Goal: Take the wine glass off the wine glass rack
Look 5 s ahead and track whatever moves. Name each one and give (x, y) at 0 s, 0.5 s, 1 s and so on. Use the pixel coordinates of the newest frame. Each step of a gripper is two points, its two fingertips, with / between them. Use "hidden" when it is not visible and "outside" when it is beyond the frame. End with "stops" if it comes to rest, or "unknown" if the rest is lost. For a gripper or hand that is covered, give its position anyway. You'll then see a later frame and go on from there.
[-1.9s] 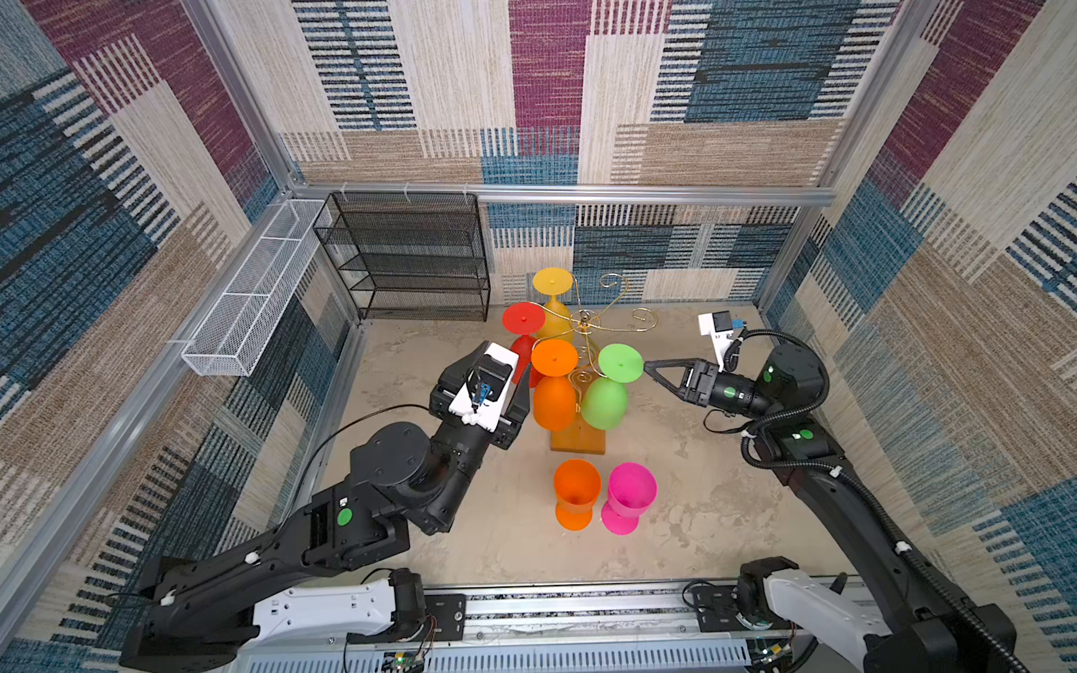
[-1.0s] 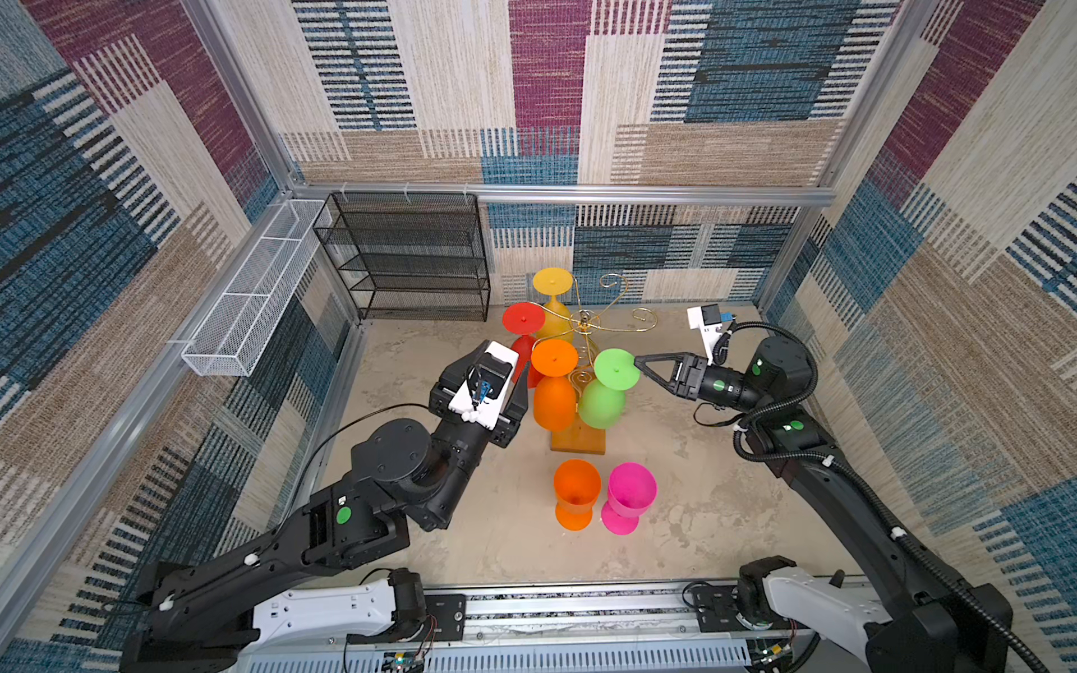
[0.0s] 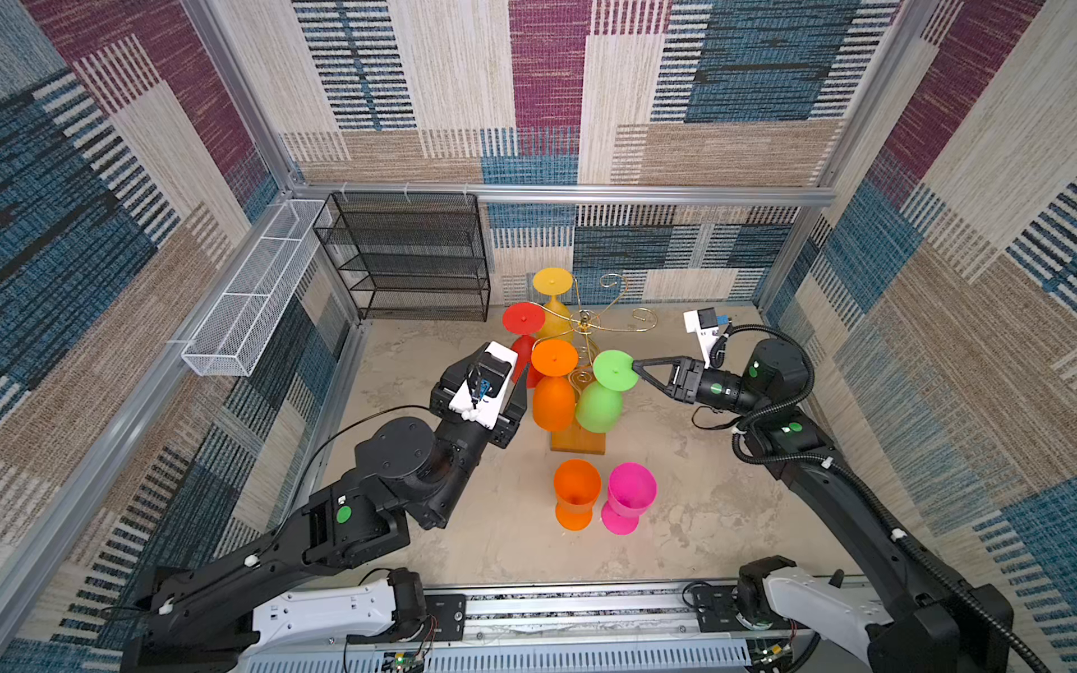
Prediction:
green wine glass: (604, 394) (605, 393) (605, 387) (602, 377) (600, 372) (598, 368) (600, 362) (606, 360) (621, 356) stops
orange wine glass: (554, 389) (554, 389) (554, 389) (554, 389) (554, 389) (554, 389) (557, 389) (560, 390) (580, 391) stops
robot's right gripper: (633, 365)/(634, 366) (631, 367)/(632, 367) (628, 368)/(629, 368) (629, 368)/(629, 368) (632, 359)/(631, 359) (627, 352)/(627, 353) (626, 342)/(626, 342) (633, 338)/(634, 338) (641, 339)/(641, 339) (638, 334)/(638, 335) (643, 325)/(644, 326)

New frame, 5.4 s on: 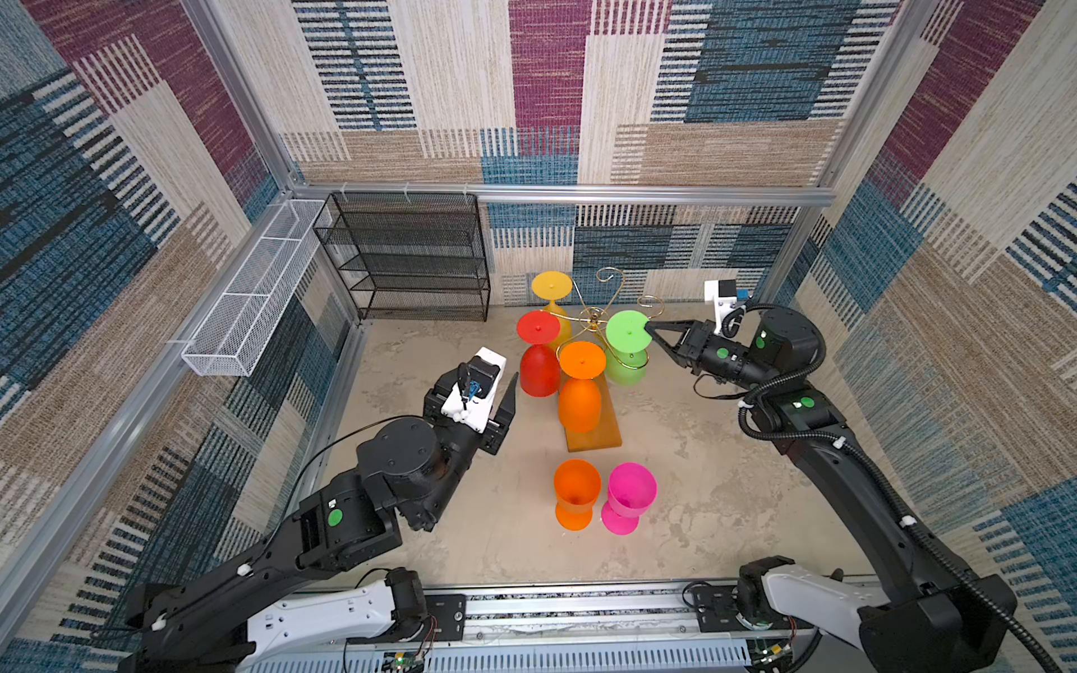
green wine glass: (628, 348) (631, 345) (661, 347) (705, 336) (730, 305) (687, 286) (626, 300) (604, 312) (595, 316) (582, 317) (569, 318)
robot's left gripper: (482, 358)/(516, 375) (481, 358)/(515, 375) (481, 360)/(514, 377) (480, 359)/(512, 377) (484, 360)/(517, 378) (500, 349)/(531, 367) (534, 337)/(556, 356) (546, 332)/(559, 356) (557, 330)/(564, 356) (558, 341)/(559, 350) (550, 360)/(550, 361)
robot's right gripper: (646, 326)/(647, 326) (652, 325)/(653, 325) (679, 334)/(679, 334) (735, 323)/(736, 324) (756, 303)/(757, 303) (746, 290)/(745, 290) (690, 308)/(689, 307) (677, 317)/(675, 317) (664, 313)/(663, 313) (664, 308)/(663, 308) (671, 314)/(659, 312)

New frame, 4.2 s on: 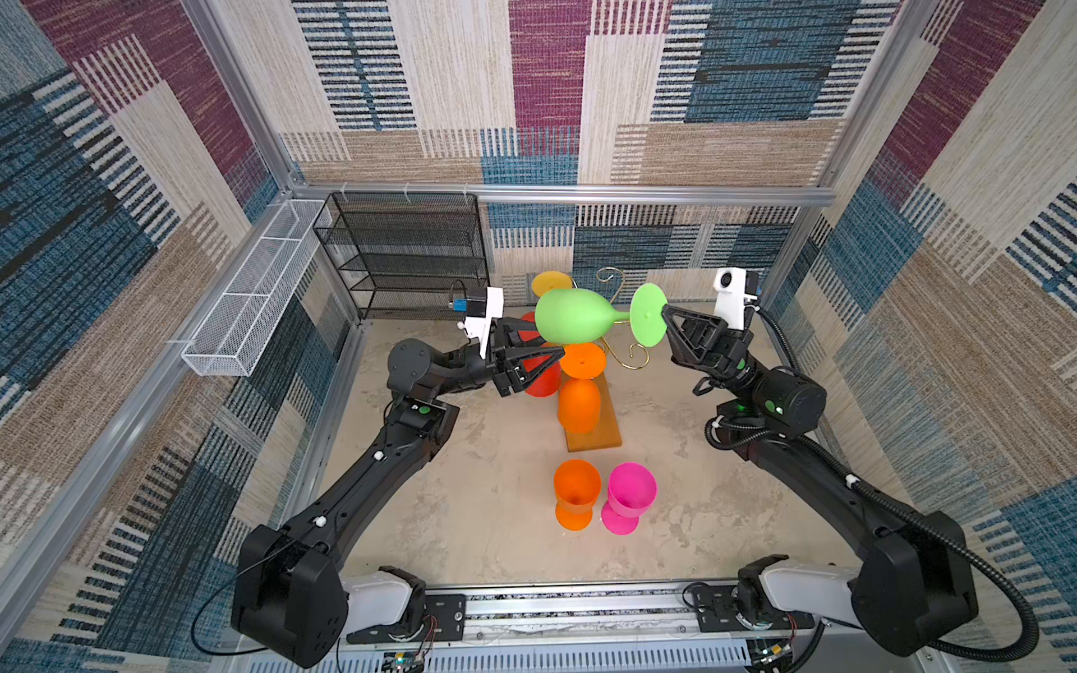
green wine glass: (591, 316) (577, 318) (563, 319) (531, 320) (449, 348) (429, 397) (456, 443) (483, 489) (498, 497) (516, 498) (518, 499)
robot's left gripper: (559, 330)/(564, 351) (556, 355)/(556, 357) (546, 359)/(546, 360) (522, 355)/(523, 356) (442, 364)/(444, 365) (434, 424)/(435, 424) (483, 481)/(485, 481) (507, 508)/(508, 509) (517, 515)/(518, 516) (520, 512)/(525, 517) (517, 492)/(534, 508)
robot's right gripper: (663, 311)/(662, 311) (665, 307)/(663, 307) (685, 308)/(666, 303) (709, 295)/(718, 297) (728, 303)/(749, 310) (725, 307)/(749, 316) (707, 304)/(732, 314) (703, 306)/(728, 316) stops

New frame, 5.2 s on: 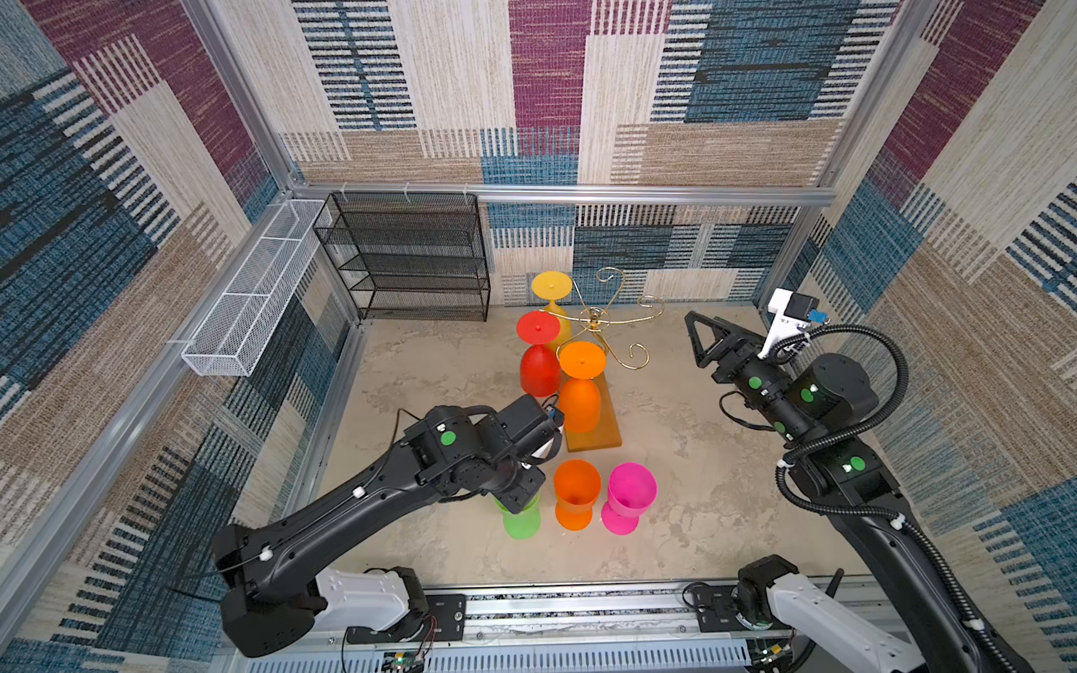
orange wine glass: (581, 390) (581, 390) (581, 390) (580, 391) (579, 392) (575, 391) (569, 392) (571, 390) (572, 385) (570, 369) (569, 369)
robot's left gripper: (515, 474)/(532, 490) (489, 428)/(512, 443) (493, 417)/(517, 431) stops
robot's right gripper: (688, 315)/(711, 320) (638, 344)/(646, 345) (612, 341)/(619, 343) (600, 346)/(608, 350) (592, 351)/(598, 354) (593, 353)/(596, 355) (589, 360)/(592, 361) stops

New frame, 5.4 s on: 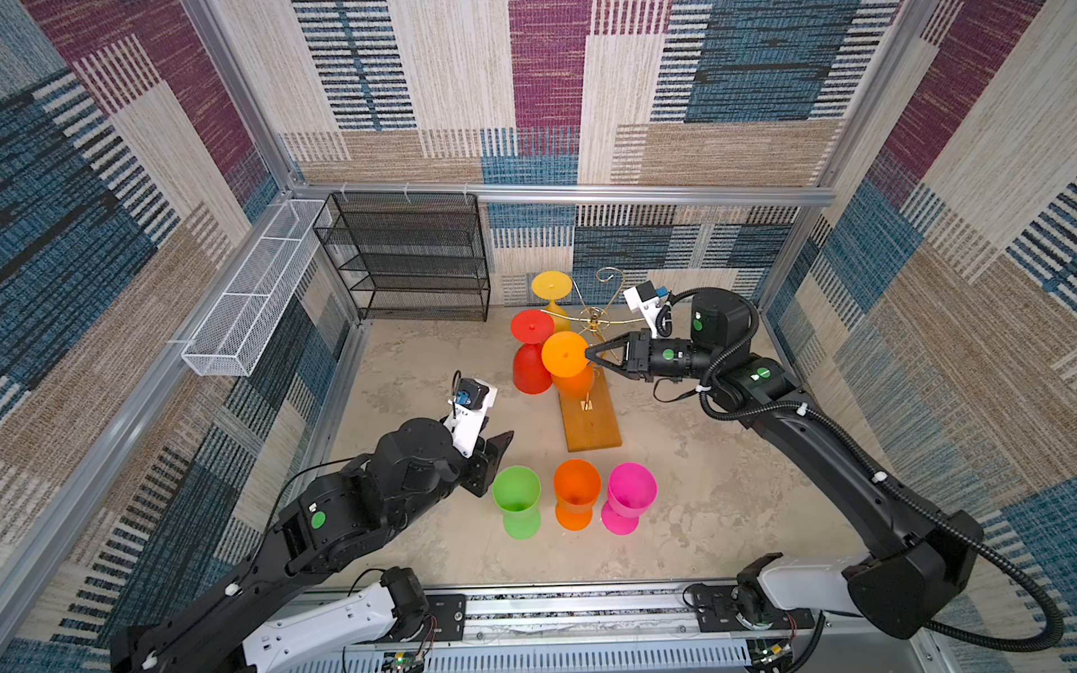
orange wine glass: (570, 365) (567, 358) (574, 357) (586, 358) (596, 362) (601, 374) (613, 399) (619, 400) (613, 378) (605, 354) (596, 332)
robot's left gripper: (489, 421)/(512, 435) (487, 422)/(510, 436) (486, 424)/(509, 437) (486, 424)/(510, 437) (490, 424)/(513, 438) (492, 424)/(515, 438) (494, 421)/(518, 435) (492, 418)/(516, 432) (494, 409)/(517, 421) (523, 387)/(541, 400) (532, 352)/(541, 364)
robot's right gripper: (586, 354)/(586, 354) (584, 346)/(584, 346) (593, 341)/(593, 341) (606, 342)/(606, 343) (616, 350)/(616, 350) (624, 365)/(624, 365) (640, 394)/(640, 395) (654, 401)/(653, 401) (658, 381)/(658, 381) (663, 352)/(662, 351) (653, 332)/(652, 332)

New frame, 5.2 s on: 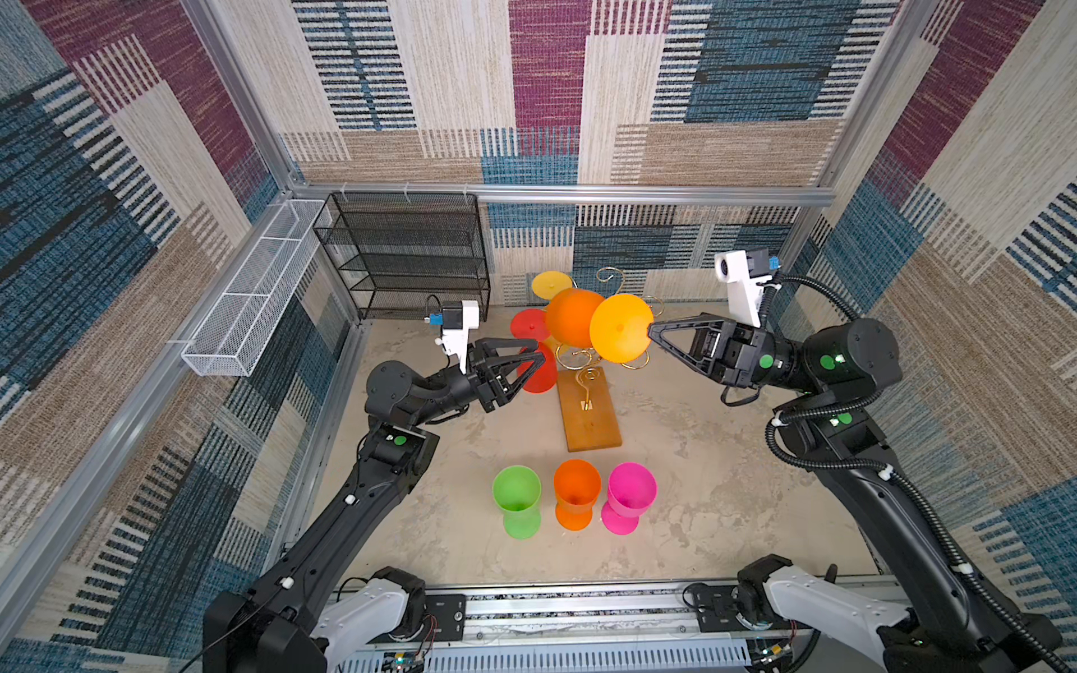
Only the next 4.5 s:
orange wine glass: (592, 323) (591, 323) (587, 325) (583, 322) (580, 320) (568, 330) (556, 347) (537, 363) (495, 403) (453, 443)
robot's left gripper: (536, 343)/(542, 356) (544, 334)/(547, 347) (549, 329)/(549, 341) (546, 332)/(544, 339) (542, 335)/(541, 342) (540, 341)/(539, 348) (539, 353)/(538, 356) (527, 356)/(527, 357) (441, 371)/(443, 372) (451, 443)/(453, 443)
robot's right gripper: (650, 330)/(650, 330) (651, 331)/(650, 331) (646, 334)/(645, 334) (647, 325)/(647, 325) (651, 318)/(650, 317) (644, 315)/(643, 316) (639, 321)/(638, 322) (663, 309)/(663, 309) (678, 316)/(682, 315) (677, 322)/(682, 322)

